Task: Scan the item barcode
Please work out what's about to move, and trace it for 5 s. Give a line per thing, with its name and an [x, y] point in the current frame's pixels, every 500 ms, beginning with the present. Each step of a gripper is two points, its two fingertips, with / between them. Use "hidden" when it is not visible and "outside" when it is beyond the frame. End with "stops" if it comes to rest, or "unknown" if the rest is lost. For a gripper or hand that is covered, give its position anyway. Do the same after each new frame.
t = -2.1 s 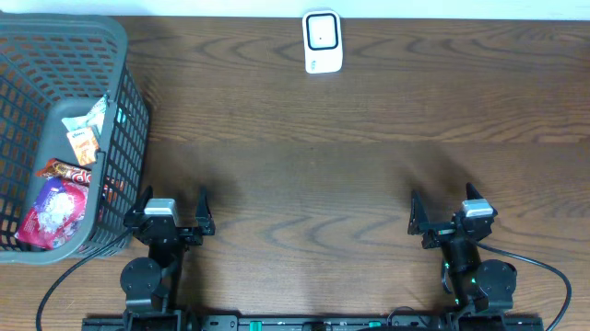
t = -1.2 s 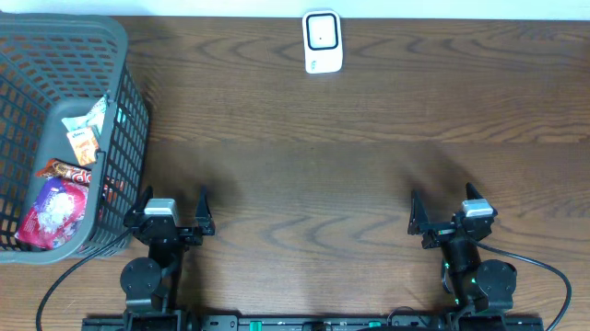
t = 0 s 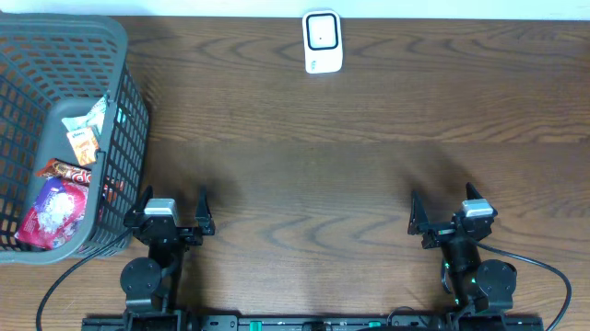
purple and red packet: [53, 213] [53, 213] [53, 213] [53, 213] [53, 213] [53, 213] [53, 213] [53, 213] [53, 213] [63, 167] [76, 108]
robot's left gripper: [151, 187]/[200, 187] [149, 170]/[204, 179] [127, 193]/[199, 210] [141, 89]/[208, 122] [88, 38]/[156, 36] outside/[26, 40] [5, 157]/[32, 111] [36, 194]/[59, 155] [57, 212]/[77, 176] [72, 202]/[72, 200] [26, 136]/[27, 134]

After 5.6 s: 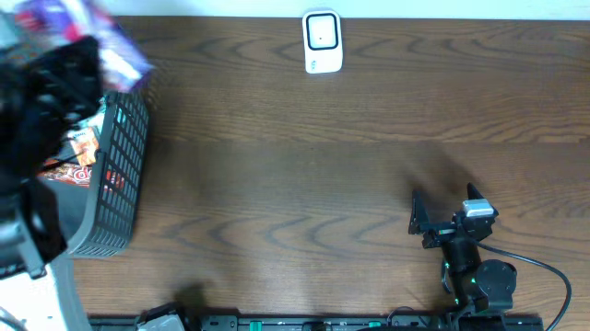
purple and red packet: [90, 39] [266, 65] [326, 112] [324, 129] [302, 126] [280, 123] [271, 122] [271, 122] [257, 117] [240, 111] [223, 93]
robot's left gripper: [95, 41]/[97, 40] [270, 66]/[272, 66] [331, 107]/[332, 107] [323, 123]/[325, 123] [250, 115]/[282, 104] [222, 87]/[261, 79] [222, 108]/[262, 99] [223, 121]/[261, 111] [252, 131]/[267, 128] [231, 121]/[234, 120] [189, 83]/[192, 82]

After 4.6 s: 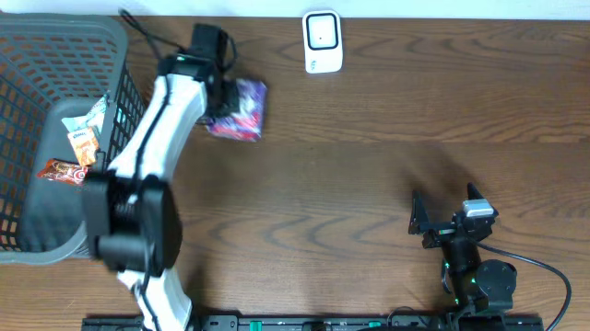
purple and red packet: [237, 109] [219, 88] [278, 112] [283, 137] [283, 137] [283, 137] [283, 137] [280, 135] [281, 134] [288, 132] [297, 130]
robot's left gripper: [215, 106]/[218, 105] [196, 89]/[200, 88] [259, 111]/[261, 111] [256, 126]/[281, 124] [235, 107]/[269, 103] [254, 105]/[293, 108] [295, 122]/[331, 134] [295, 135]/[325, 150] [302, 139]/[304, 140] [326, 120]/[327, 120] [318, 115]/[319, 115]

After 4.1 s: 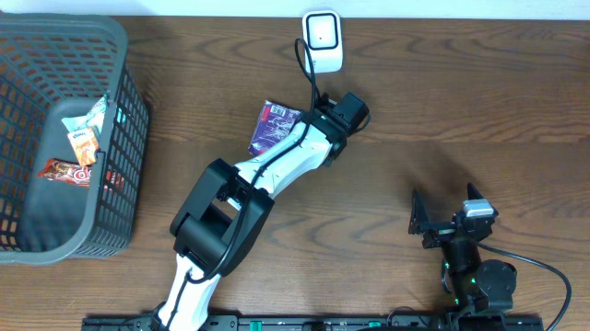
purple and red packet: [281, 133] [290, 132] [299, 130] [303, 127] [287, 121] [271, 114] [265, 111] stops
robot's left gripper: [301, 140]/[303, 140] [329, 114]/[330, 114] [318, 119]/[320, 119] [269, 115]/[287, 110] [212, 84]/[252, 76] [171, 83]/[218, 71] [142, 92]/[187, 75] [142, 92]/[187, 75] [153, 103]/[197, 87] [180, 92]/[221, 85] [82, 66]/[138, 45]
robot's right gripper: [416, 190]/[465, 184] [416, 190]/[465, 184] [416, 190]/[465, 184] [416, 190]/[465, 184] [416, 190]/[465, 184] [416, 190]/[465, 184] [415, 187]/[466, 178] [422, 180]/[484, 158] [389, 105]/[435, 73] [439, 111]/[490, 102] [486, 124]/[540, 131]

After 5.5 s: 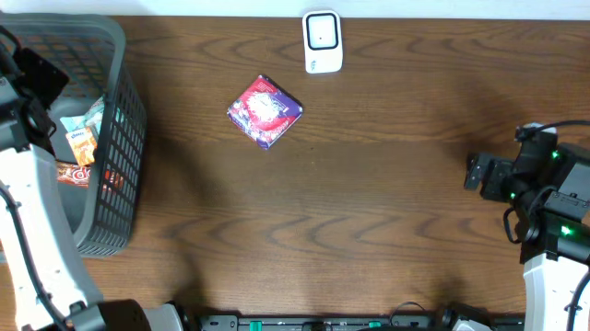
small orange packet: [82, 146] [82, 146] [82, 146] [82, 148] [82, 150] [82, 151] hidden hidden [53, 63] [141, 52] [265, 80]
robot's left gripper: outside/[35, 74] [10, 121]/[46, 87] [40, 130]/[70, 105] [63, 145]/[88, 127] [66, 152]/[94, 132] [71, 151]/[102, 131] [83, 152]/[108, 138] [94, 144]/[96, 143] [65, 85]/[66, 83] [132, 61]/[134, 61] [281, 81]/[282, 81]
robot's right gripper: [470, 156]/[520, 165] [464, 169]/[513, 178] stops

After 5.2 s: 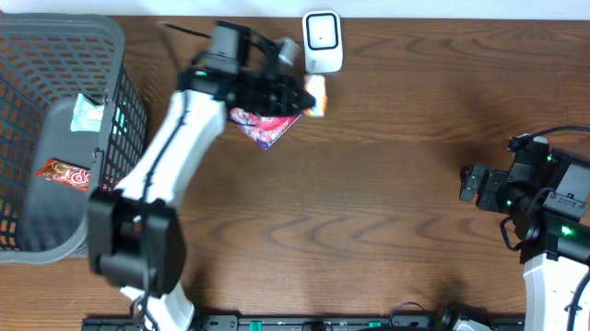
small orange packet: [315, 96] [346, 138] hidden [319, 123] stops
red-brown candy bar: [78, 178] [78, 178] [78, 178] [78, 178] [78, 178] [78, 178] [78, 178] [78, 177] [47, 140] [142, 107] [271, 77]
robot's left gripper: [312, 102]/[313, 101] [342, 141]/[344, 142] [308, 124]/[330, 129] [262, 50]/[298, 53] [45, 81]/[82, 50] [23, 167]/[45, 131] [66, 189]/[86, 160] [80, 177]/[81, 176] [24, 116]/[25, 114] [99, 57]/[101, 56] [282, 69]/[284, 68]

